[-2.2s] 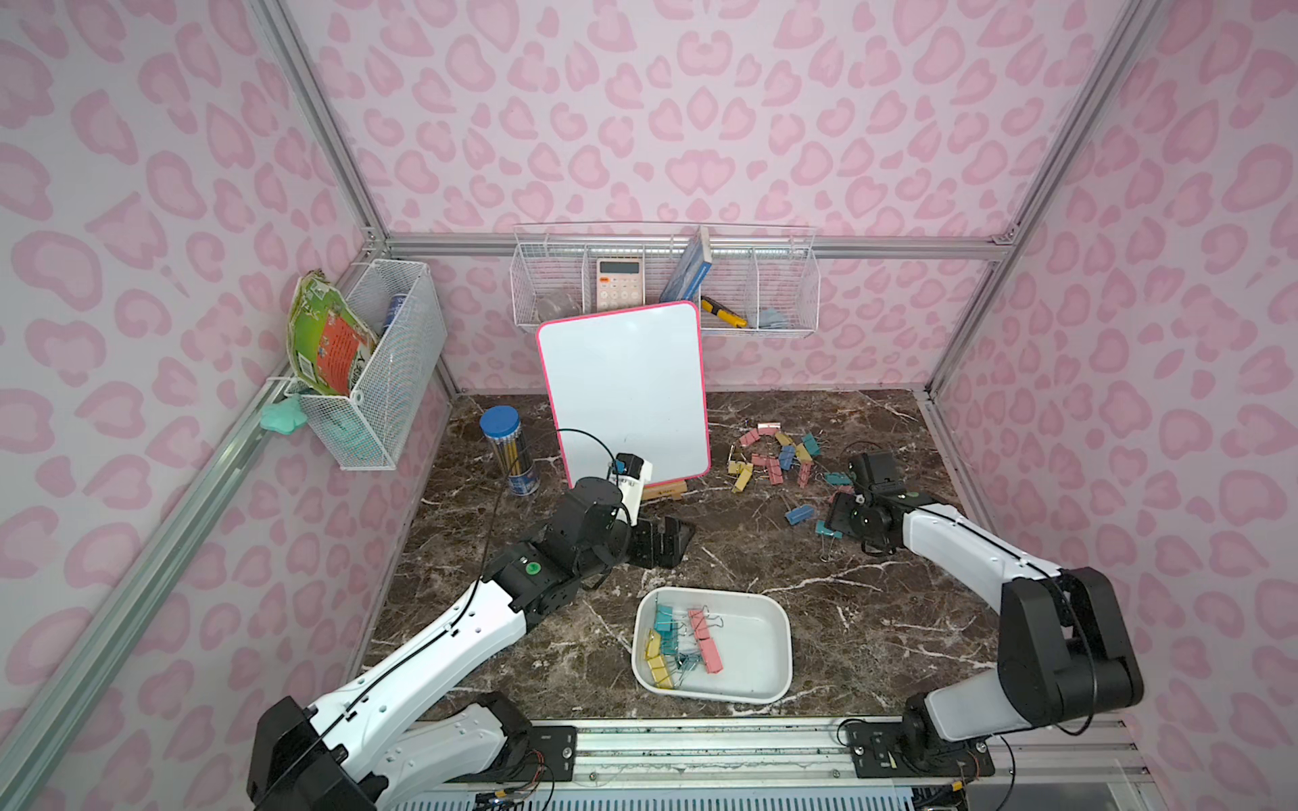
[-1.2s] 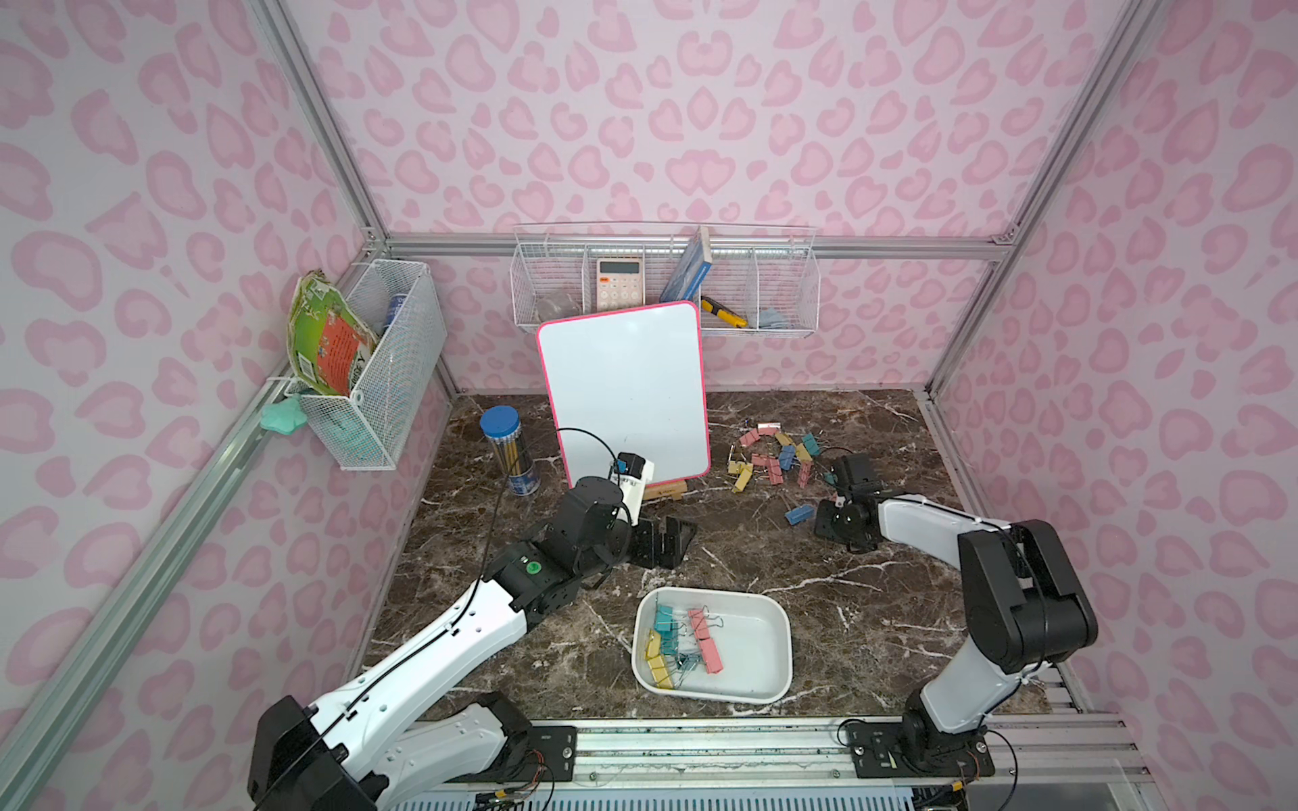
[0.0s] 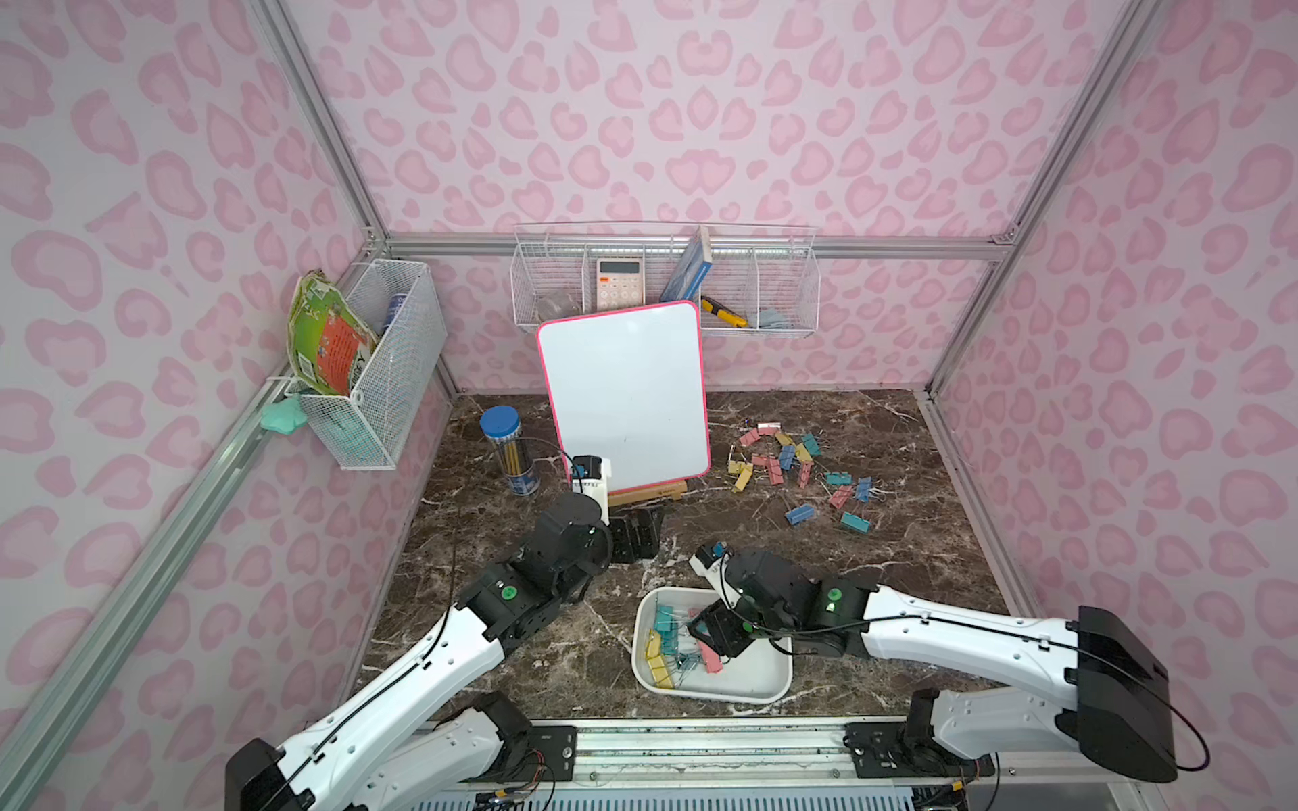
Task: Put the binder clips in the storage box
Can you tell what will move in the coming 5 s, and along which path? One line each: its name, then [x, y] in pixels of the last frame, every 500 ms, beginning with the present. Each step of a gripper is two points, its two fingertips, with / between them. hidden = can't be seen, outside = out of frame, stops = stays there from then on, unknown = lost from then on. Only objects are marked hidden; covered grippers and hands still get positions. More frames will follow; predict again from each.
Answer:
teal binder clip: [854, 521] [854, 521] [854, 521] hidden hidden hidden hidden [738, 615] [731, 631] stops
robot's left gripper: [610, 510]/[663, 511] [605, 512]/[658, 511] [622, 514]/[673, 519] [666, 526]/[711, 540] [664, 524]/[710, 538] [661, 523]/[708, 536] [642, 519]/[691, 529] [628, 513]/[679, 518] [631, 514]/[682, 519] [630, 515]/[680, 520] [656, 515]/[704, 527]
robot's right gripper: [690, 630]/[709, 616] [672, 639]/[695, 617] [814, 487]/[842, 495] [841, 510]/[885, 536] [842, 519]/[874, 535] [857, 513]/[881, 525] [796, 513]/[820, 516] [733, 649]/[752, 638] [718, 641]/[737, 633] [715, 591]/[743, 581] [860, 476]/[888, 497]

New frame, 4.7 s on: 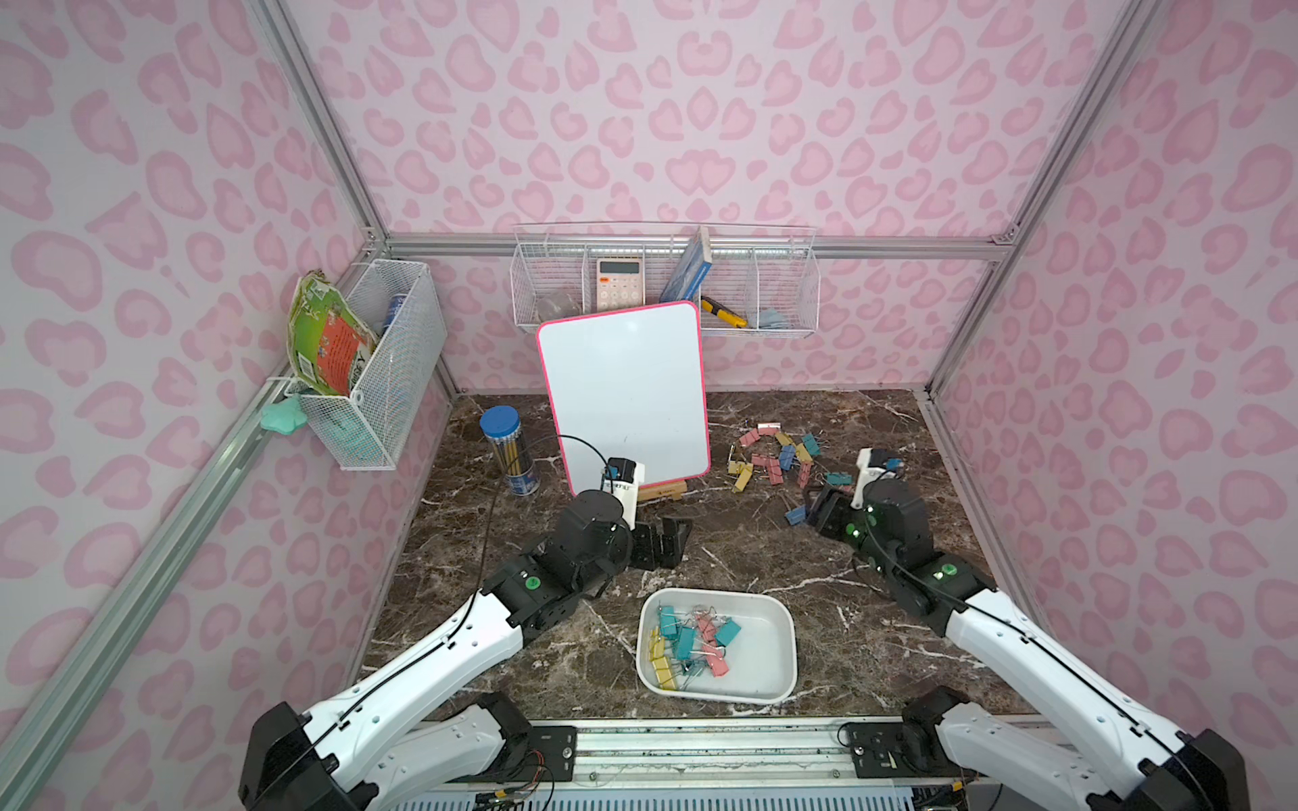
pink binder clip: hidden hidden hidden [856, 481] [780, 557] [734, 621] [733, 650] stops
robot's right gripper: [805, 489]/[835, 499] [854, 484]/[875, 503] [858, 494]/[861, 497] [864, 473]/[865, 474] [805, 530]/[806, 530] [742, 629]/[743, 629] [730, 599]/[748, 596] [874, 474]/[897, 488] [883, 473]/[899, 489] [878, 475]/[886, 484] [880, 479]/[881, 480]

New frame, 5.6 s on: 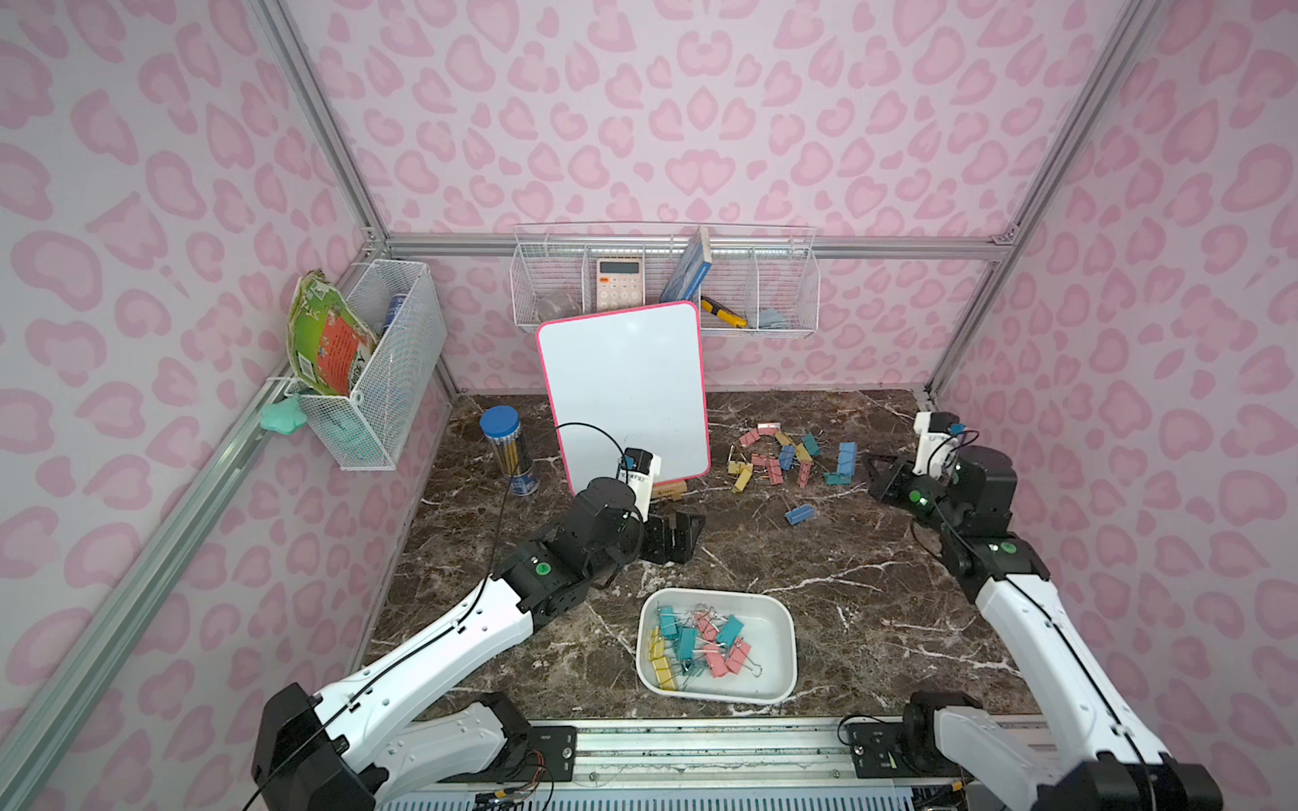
blue binder clip: [846, 458] [789, 535] [741, 610] [712, 655] stops
robot's left gripper: [654, 508]/[704, 519] [639, 500]/[691, 509] [641, 497]/[694, 505] [670, 482]/[722, 492] [751, 449]/[797, 473] [777, 456]/[819, 490] [759, 478]/[803, 510] [743, 482]/[788, 515] [736, 488]/[781, 521] stops
robot's right gripper: [862, 457]/[862, 457] [746, 591]/[747, 591] [710, 634]/[718, 632] [805, 512]/[822, 519] [857, 478]/[871, 493] [850, 476]/[863, 495] [849, 472]/[855, 494] [848, 484]/[850, 512] [839, 486]/[837, 503] [846, 475]/[843, 489] [846, 478]/[846, 478]

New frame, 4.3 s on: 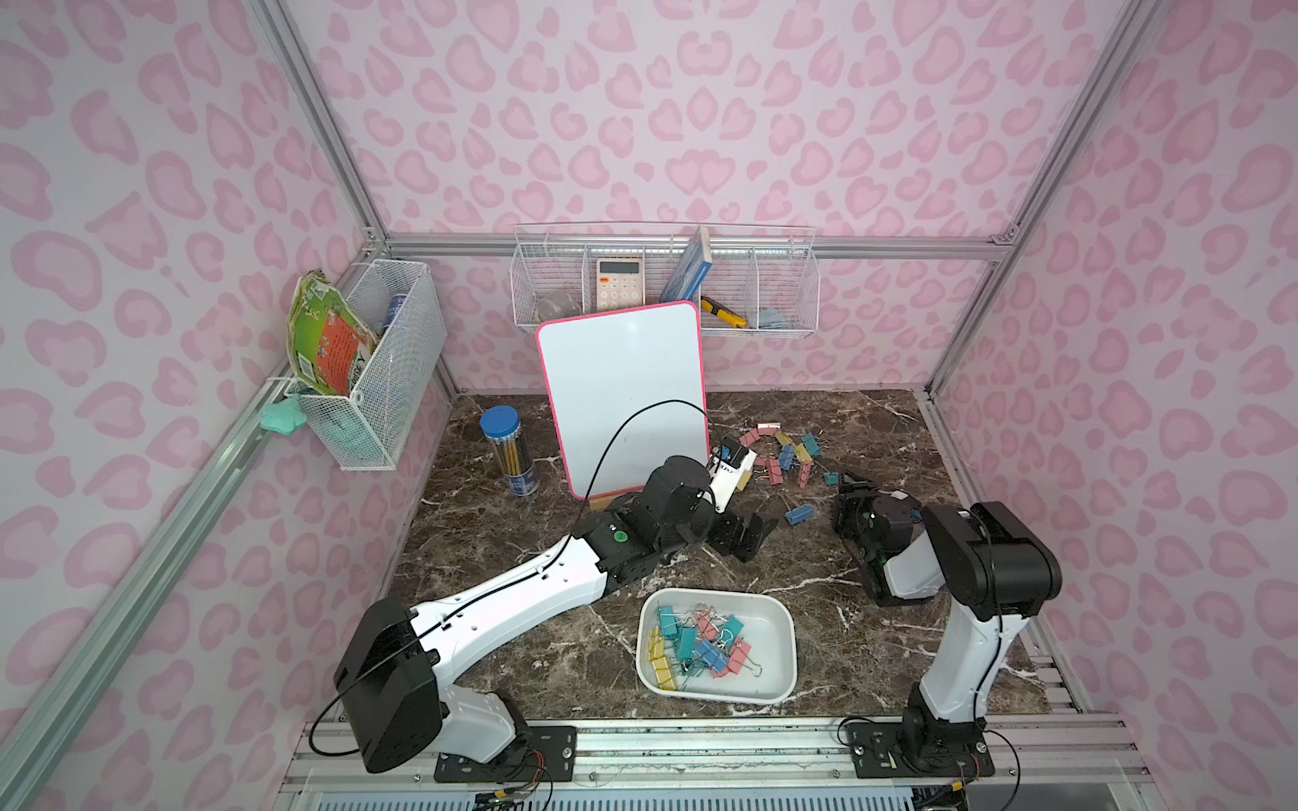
teal binder clip: [838, 478] [838, 478] [838, 478] [838, 478] [838, 478] [832, 471] [781, 465] hidden hidden [756, 631] [756, 631]
robot's left gripper: [732, 488]/[777, 521] [730, 489]/[776, 522] [728, 489]/[774, 523] [726, 488]/[772, 521] [719, 485]/[767, 516] [715, 486]/[764, 516] [685, 464]/[737, 488] [636, 456]/[691, 466] [639, 459]/[693, 468] [641, 464]/[694, 476] [655, 476]/[705, 497]
robot's right gripper: [843, 471]/[839, 495] [847, 477]/[846, 482] [847, 473]/[847, 474] [846, 467]/[843, 481] [845, 467]/[843, 478] [844, 471]/[843, 472] [815, 448]/[815, 449] [752, 602]/[754, 602] [762, 631]/[763, 630] [793, 523]/[808, 530] [798, 480]/[815, 494]

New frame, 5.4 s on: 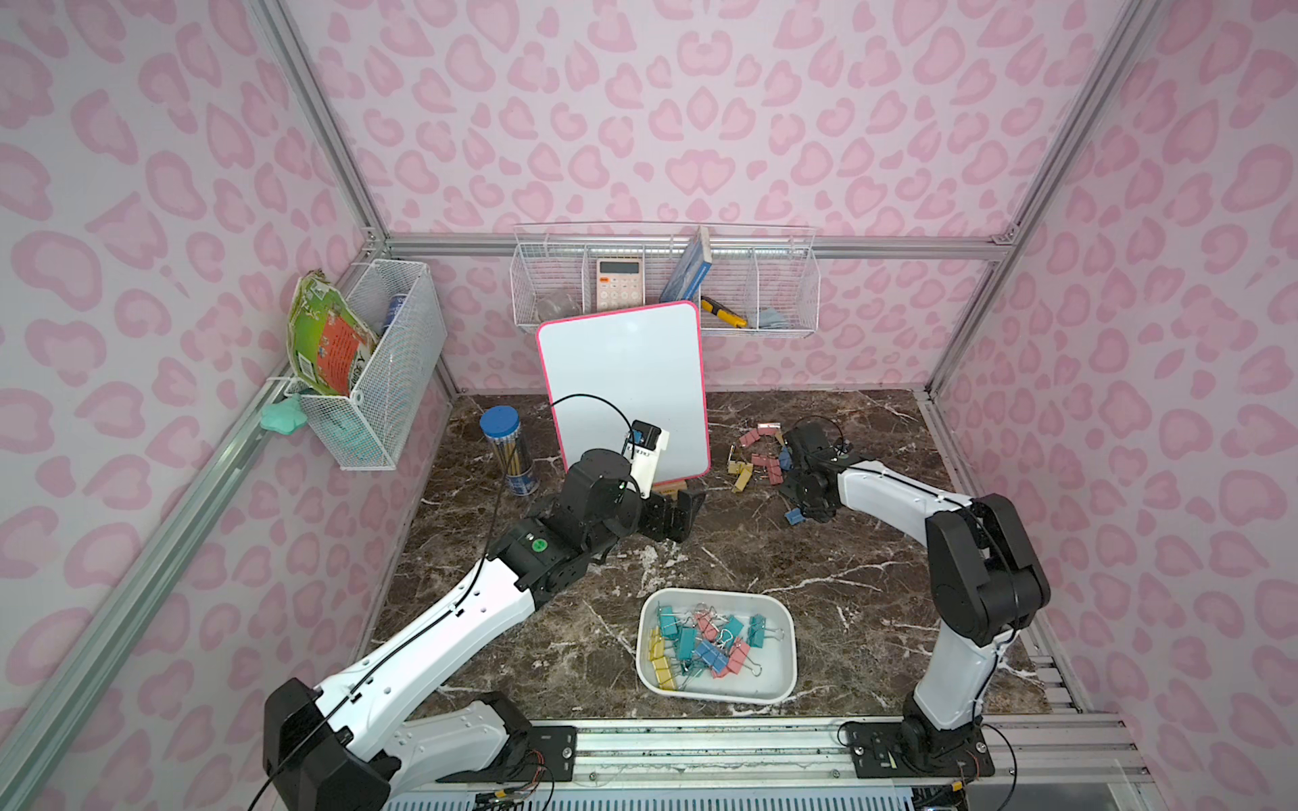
blue binder clip: [799, 513] [799, 513] hidden [803, 515] [809, 519] [812, 522] [811, 523] hidden hidden hidden [765, 677]
robot's left gripper: [653, 475]/[704, 495] [652, 474]/[703, 494] [649, 474]/[701, 493] [648, 474]/[699, 493] [647, 475]/[699, 494] [648, 475]/[699, 494] [648, 474]/[700, 493] [649, 475]/[700, 494] [647, 474]/[699, 493] [624, 473]/[679, 482] [623, 469]/[678, 476]
robot's right gripper: [792, 490]/[813, 505] [788, 504]/[808, 518] [794, 504]/[807, 511] [792, 498]/[808, 506] [792, 503]/[810, 511] [811, 496]/[835, 507] [801, 510]/[820, 518] [808, 513]/[826, 520] [811, 501]/[821, 505] [744, 613]/[754, 612] [753, 578]/[787, 582]

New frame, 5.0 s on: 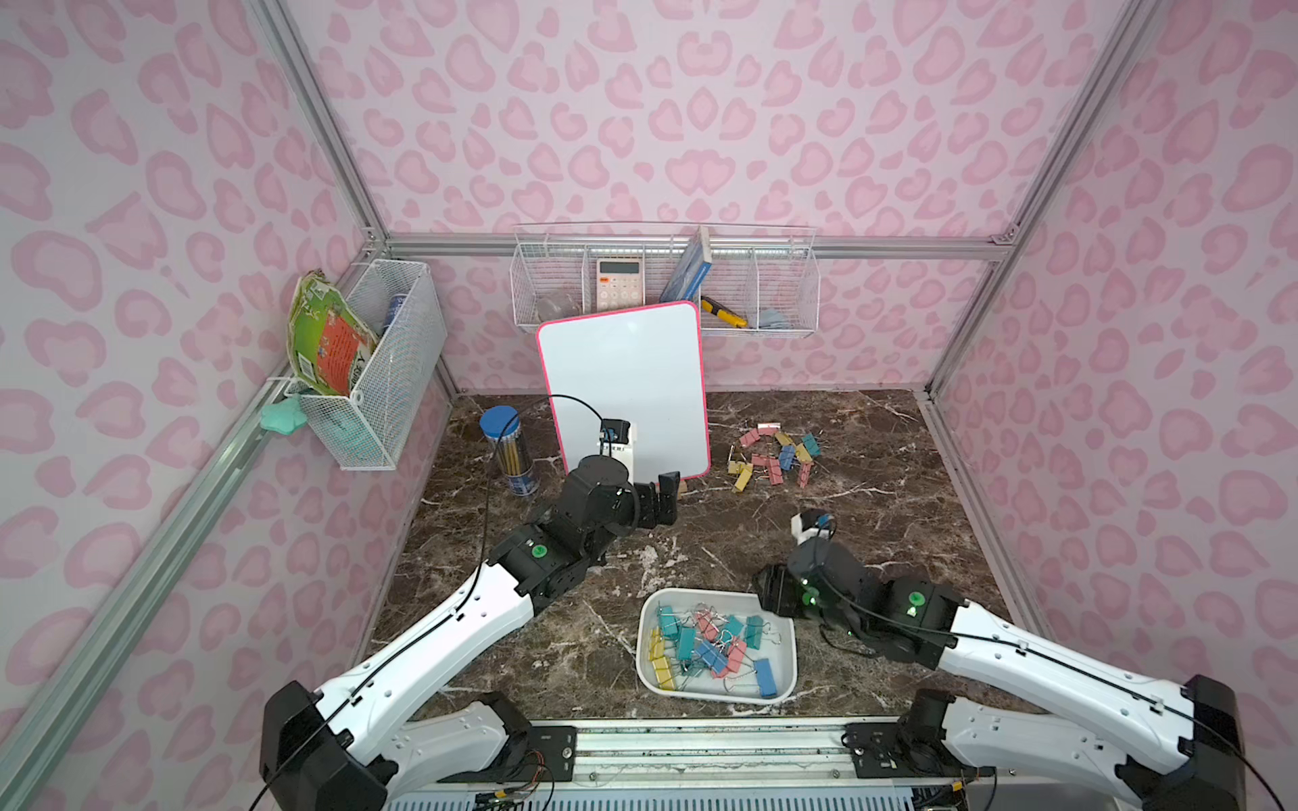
pink binder clip: [775, 472] [775, 472] hidden hidden [771, 507] [758, 615] [756, 668] stops
yellow binder clip: [742, 476] [742, 476] [742, 476] [742, 476] [742, 476] [742, 476] [742, 476] [742, 476] hidden hidden [732, 541]
robot's left gripper: [623, 469]/[678, 476] [668, 479]/[715, 501] [658, 479]/[707, 499] [659, 481]/[708, 501] [655, 480]/[705, 497] [655, 449]/[706, 457] [715, 425]/[745, 432] [737, 446]/[759, 457] [732, 467]/[745, 474] [759, 466]/[761, 467] [691, 562]/[693, 563]
robot's right gripper: [753, 578]/[787, 582] [785, 456]/[806, 462] [756, 459]/[775, 461] [770, 468]/[774, 468] [796, 475]/[797, 475] [765, 638]/[766, 638] [781, 560]/[805, 565] [794, 548]/[816, 555] [791, 548]/[813, 556] [806, 533]/[832, 545] [813, 506]/[846, 523]

